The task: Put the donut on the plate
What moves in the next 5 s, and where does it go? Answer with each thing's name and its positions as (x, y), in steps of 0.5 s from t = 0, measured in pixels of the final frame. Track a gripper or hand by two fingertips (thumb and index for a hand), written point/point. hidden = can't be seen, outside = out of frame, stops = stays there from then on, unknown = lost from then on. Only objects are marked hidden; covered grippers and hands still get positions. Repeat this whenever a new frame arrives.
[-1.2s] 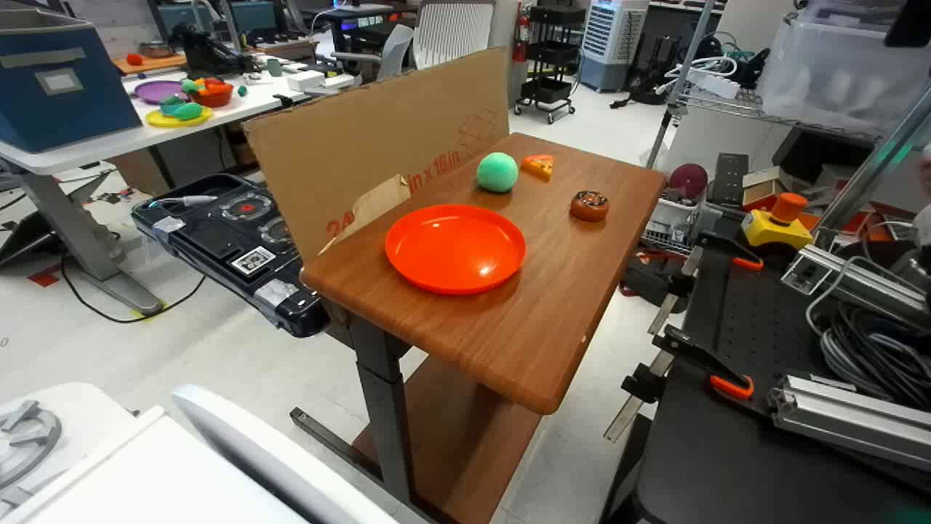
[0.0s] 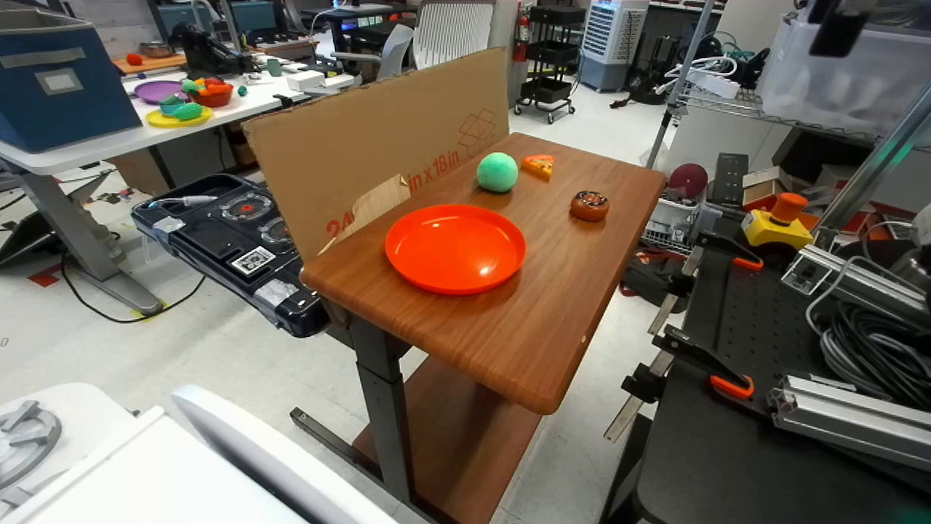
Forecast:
chocolate sprinkled donut: (589, 205) (589, 205) (589, 205) (589, 205) (589, 205) (589, 205) (589, 205) (570, 196) (528, 176) (490, 178) (460, 221)
human hand: outside outside outside (913, 160)/(908, 170) outside outside outside outside outside (889, 132)/(865, 164) (902, 162)/(876, 195)
gripper: (828, 19)/(834, 49) (713, 37)/(694, 54) (657, 84)/(634, 101) (620, 130)/(597, 149) (600, 166)/(578, 187) (594, 196)/(575, 220) (591, 205)/(577, 225) (594, 195)/(580, 213) (544, 160)/(526, 179) (495, 165)/(472, 185) (470, 212)/(446, 234)

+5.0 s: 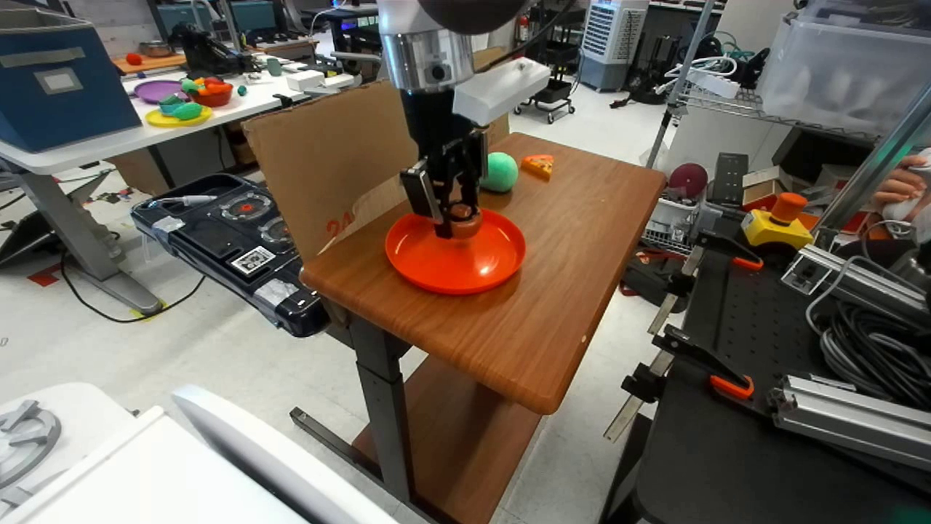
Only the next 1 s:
gripper: (470, 212)/(446, 234) (467, 224)/(440, 250) (496, 207)/(462, 243)

